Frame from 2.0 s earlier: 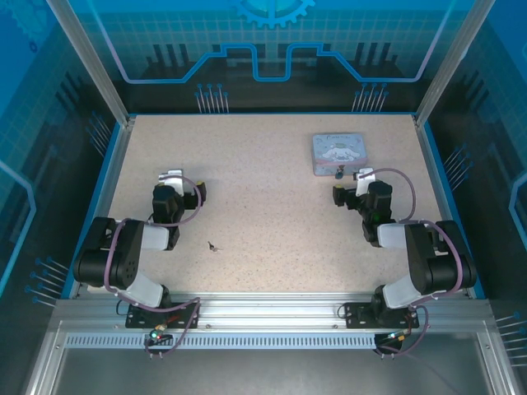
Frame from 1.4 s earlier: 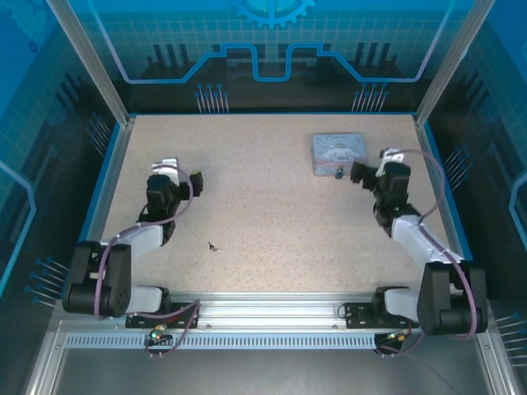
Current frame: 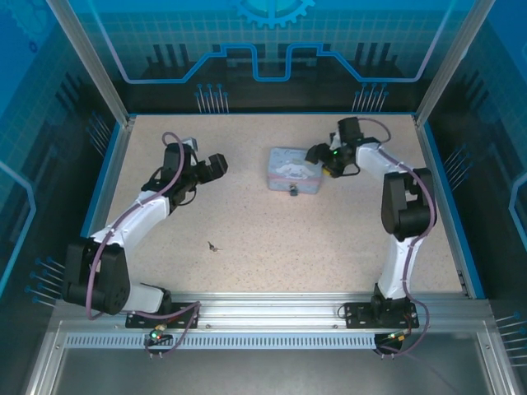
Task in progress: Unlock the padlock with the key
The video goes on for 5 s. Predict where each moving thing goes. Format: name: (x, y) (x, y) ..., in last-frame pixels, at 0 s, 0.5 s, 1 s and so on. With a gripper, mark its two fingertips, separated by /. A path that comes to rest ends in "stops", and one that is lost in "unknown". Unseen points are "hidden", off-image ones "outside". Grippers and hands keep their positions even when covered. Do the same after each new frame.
light blue tin box: (295, 170) (270, 178) (270, 178) (270, 182) (271, 192) (273, 198) stops
small padlock: (293, 191) (263, 198) (264, 198) (265, 202) (268, 215) (271, 221) (273, 221) (273, 221) hidden hidden hidden
robot's left gripper: (197, 171)/(221, 162) (214, 167)/(238, 159) (241, 164)/(264, 157) (244, 175)/(266, 167) (244, 193)/(267, 186) (244, 199)/(267, 192) (245, 203)/(267, 194) (238, 200)/(260, 190) (179, 181)/(198, 161) (154, 185)/(168, 161) (154, 189)/(166, 164)
robot's right gripper: (307, 161)/(320, 170) (292, 168)/(308, 177) (287, 168)/(300, 177) (285, 171)/(297, 180) (284, 185)/(297, 193) (282, 188)/(299, 197) (284, 184)/(307, 196) (298, 173)/(319, 184) (233, 225)/(248, 218) (206, 250)/(216, 244) (207, 250)/(217, 244)

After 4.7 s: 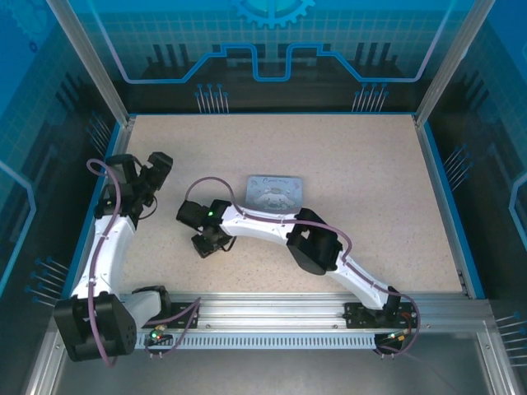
robot's left gripper: (154, 186)/(167, 161) (154, 189)/(166, 164) (155, 190)/(167, 165) (156, 190)/(167, 165) (161, 193)/(172, 169) (198, 211)/(214, 190) (216, 215)/(234, 197) (247, 218)/(262, 201) (249, 212)/(264, 194) (246, 214)/(262, 196) (236, 208)/(251, 188)
robot's right gripper: (205, 251)/(215, 245) (207, 251)/(217, 245) (209, 250)/(217, 245) (214, 248)/(215, 247) (225, 249)/(226, 249) (253, 249)/(253, 249) (282, 252)/(282, 252) (290, 216)/(290, 216) (285, 243)/(286, 243) (277, 250)/(292, 246) (277, 265)/(289, 259)

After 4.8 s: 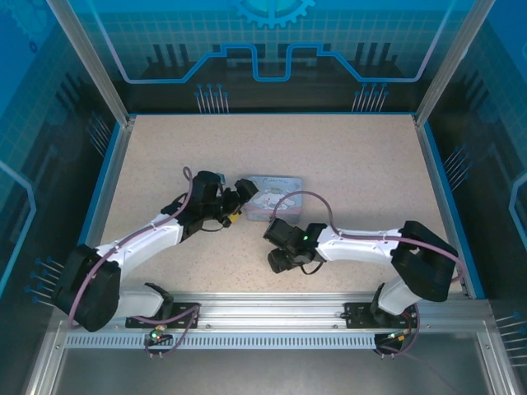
small metal key: hidden hidden hidden (281, 225) (278, 226) (274, 220) stops
robot's left gripper: (241, 211)/(256, 192) (234, 207)/(249, 188) (234, 207)/(249, 188) (238, 209)/(253, 190) (269, 217)/(277, 206) (272, 220)/(276, 213) (271, 221)/(275, 213) (269, 223)/(278, 207) (271, 221)/(277, 208) (275, 219)/(279, 212) (276, 217)/(277, 217)
robot's right gripper: (276, 263)/(290, 257) (278, 266)/(288, 260) (281, 263)/(281, 263) (288, 236)/(288, 236) (282, 224)/(283, 224) (280, 220)/(281, 220) stops

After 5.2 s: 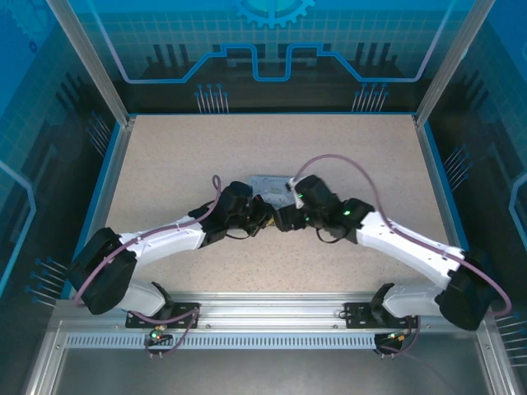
small metal key: (274, 221) (272, 188) (267, 169) (265, 164) (265, 164) (266, 164) (267, 165) (269, 165) stops
robot's left gripper: (277, 214)/(277, 214) (270, 177)/(270, 177) (260, 160)/(261, 160) (259, 154)/(259, 154) (261, 156)/(261, 156) (262, 156)/(262, 156) (263, 157)/(263, 157) (264, 157)/(264, 157) (266, 158)/(266, 158) stops
robot's right gripper: (278, 216)/(299, 208) (288, 178)/(308, 186) (277, 159)/(284, 165) (270, 161)/(272, 164) (266, 165)/(267, 167) (266, 165)/(267, 167) (267, 166)/(268, 167) (269, 165)/(270, 166) (272, 163)/(273, 165) stops

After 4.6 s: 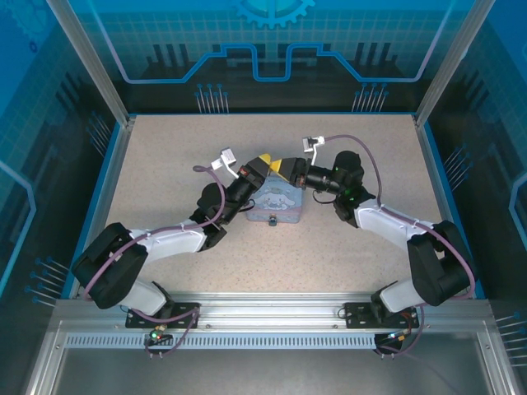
light blue tin box: (274, 199) (274, 199) (274, 199) (274, 199) (274, 199) (274, 199) (275, 197) (278, 194) (281, 190) stops
small padlock: (273, 221) (273, 221) (273, 221) (273, 221) (273, 221) (273, 221) (274, 219) (277, 215) (279, 211) stops
small metal key: (270, 165) (272, 164) (273, 164) (275, 171) (289, 193) (300, 206) (298, 204) (295, 197) (292, 190) (294, 189) (297, 188)
robot's left gripper: (268, 157)/(268, 156) (269, 158)/(269, 158) (269, 157)/(270, 157) (267, 160)/(271, 155) (241, 181)/(254, 173) (248, 234)/(269, 234) (263, 227)/(285, 231) (270, 218)/(291, 224) (278, 214)/(294, 214) (280, 213)/(298, 213) (282, 214)/(299, 215)
robot's right gripper: (272, 165)/(273, 166) (275, 164)/(276, 165) (276, 164)/(276, 165) (277, 168)/(277, 168) (295, 195)/(295, 196) (304, 204)/(304, 205) (299, 201)/(300, 201) (295, 191)/(295, 192) (295, 189)/(295, 189) (297, 188)/(297, 188) (300, 187)/(300, 187)

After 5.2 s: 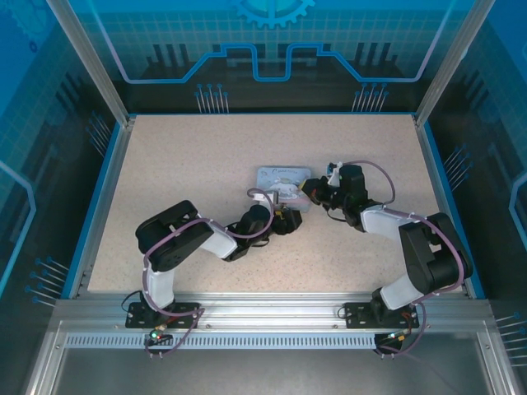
small padlock: (283, 211) (287, 210) hidden hidden hidden (291, 208) (296, 206) (295, 203) (295, 199) stops
small metal key: (298, 188) (298, 188) (300, 188) (301, 187) (303, 186) (309, 196) (310, 221) (310, 220) (310, 214) (306, 210) (303, 207)
robot's left gripper: (284, 214)/(300, 214) (287, 213)/(300, 212) (288, 212)/(298, 211) (289, 210)/(296, 210) (296, 209)/(296, 209) (293, 212)/(293, 212) (296, 209)/(297, 209) (295, 205)/(296, 205) (296, 201)/(296, 200) stops
robot's right gripper: (301, 186)/(301, 187) (301, 187)/(301, 187) (301, 187)/(301, 187) (301, 187)/(301, 187) (306, 185)/(306, 185) (314, 190)/(314, 191) (314, 219)/(314, 220) (313, 219)/(313, 219) (313, 212)/(313, 213) (311, 207)/(311, 208) (308, 207)/(308, 207)

